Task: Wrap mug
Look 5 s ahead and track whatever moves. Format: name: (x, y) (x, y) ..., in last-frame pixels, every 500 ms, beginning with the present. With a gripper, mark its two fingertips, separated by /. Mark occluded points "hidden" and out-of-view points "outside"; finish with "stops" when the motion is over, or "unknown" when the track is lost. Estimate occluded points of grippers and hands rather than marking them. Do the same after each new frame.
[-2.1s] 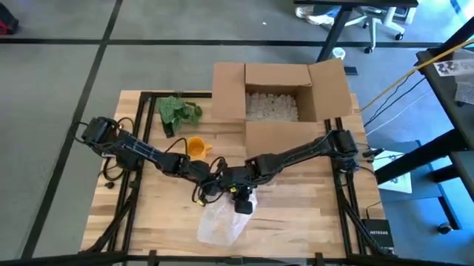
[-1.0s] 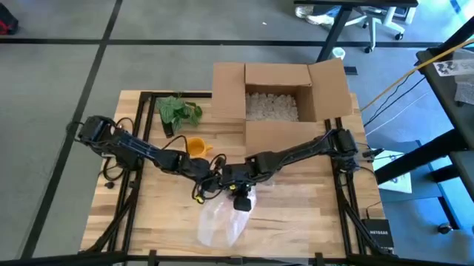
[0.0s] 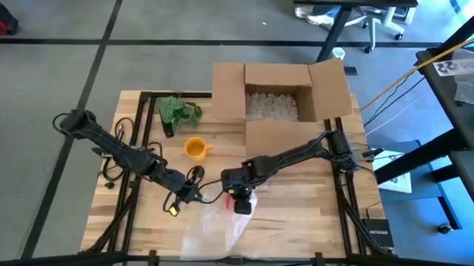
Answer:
clear bubble wrap sheet: (220, 216) (227, 215) (233, 213) (230, 213) (227, 214) (231, 213) (235, 212) (234, 212) stops
left gripper: (203, 199)/(202, 201) (220, 196)/(218, 200) (237, 194)/(235, 199) (226, 197)/(225, 199) (213, 200)/(213, 202) (220, 202)/(219, 205) (224, 205)/(223, 207) (219, 209)/(218, 211) (214, 214)/(213, 216) (207, 211)/(207, 213) (206, 208)/(206, 210)

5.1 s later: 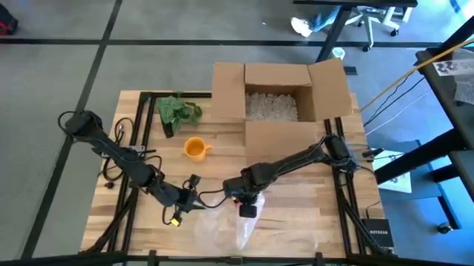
left gripper: (207, 207)/(206, 209) (198, 194)/(193, 205) (195, 197)/(191, 208) (195, 196)/(192, 207) (197, 194)/(195, 205) (199, 192)/(197, 202) (198, 192)/(196, 202) (197, 191)/(196, 202) (197, 191)/(196, 202) (195, 213)/(191, 223) (199, 220)/(194, 230)
right gripper: (239, 197)/(243, 199) (239, 197)/(243, 199) (241, 192)/(243, 199) (241, 192)/(243, 199) (240, 192)/(242, 200) (238, 190)/(239, 200) (237, 189)/(238, 199) (238, 189)/(238, 199) (238, 188)/(238, 199) (236, 186)/(237, 198) (236, 184)/(236, 199)

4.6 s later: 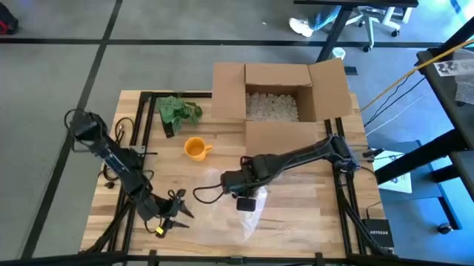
clear bubble wrap sheet: (230, 206) (230, 206) (230, 205) (232, 202) (233, 200) (236, 199) (240, 196) (242, 194) (244, 196) stops
left gripper: (194, 217)/(190, 228) (200, 221)/(196, 231) (203, 219)/(199, 223) (206, 209)/(203, 212) (209, 199)/(208, 202) (218, 195)/(217, 197) (227, 188)/(226, 191) (232, 181)/(231, 183) (238, 183)/(237, 186) (241, 186)/(239, 189) (241, 189)/(240, 192)
right gripper: (236, 185)/(236, 198) (236, 183)/(236, 199) (238, 182)/(237, 198) (241, 183)/(240, 201) (244, 184)/(244, 204) (248, 185)/(247, 207) (253, 183)/(251, 205) (253, 183)/(251, 206) (253, 184)/(251, 206) (251, 186)/(249, 206) (249, 187)/(247, 206)

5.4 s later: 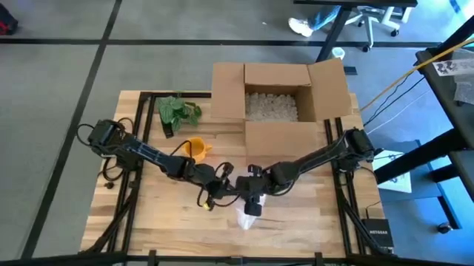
left gripper: (241, 192)/(240, 194) (230, 205)/(229, 207) (237, 197)/(236, 199) (239, 196)/(238, 198) stops

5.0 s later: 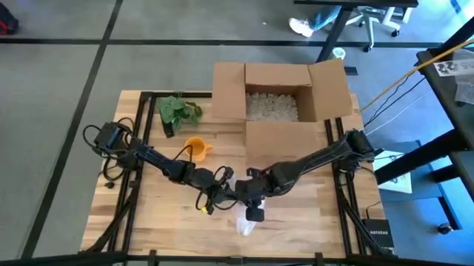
right gripper: (247, 191)/(246, 208) (247, 188)/(246, 205) (247, 186)/(247, 202) (249, 184)/(249, 199) (253, 187)/(252, 201) (249, 191)/(248, 205) (243, 196)/(244, 205) (247, 191)/(247, 201) (256, 208)/(255, 218) (253, 211)/(252, 221) (247, 203)/(247, 212)

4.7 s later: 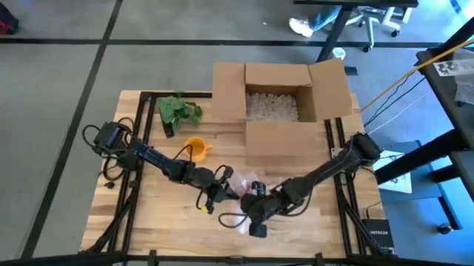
right gripper: (250, 210)/(250, 219) (246, 202)/(246, 210) (243, 199)/(243, 207) (242, 199)/(242, 207) (242, 197)/(242, 207) (244, 191)/(243, 206) (244, 195)/(243, 210) (242, 198)/(242, 211) (243, 195)/(242, 208) (243, 192)/(243, 202) (243, 192)/(243, 200)

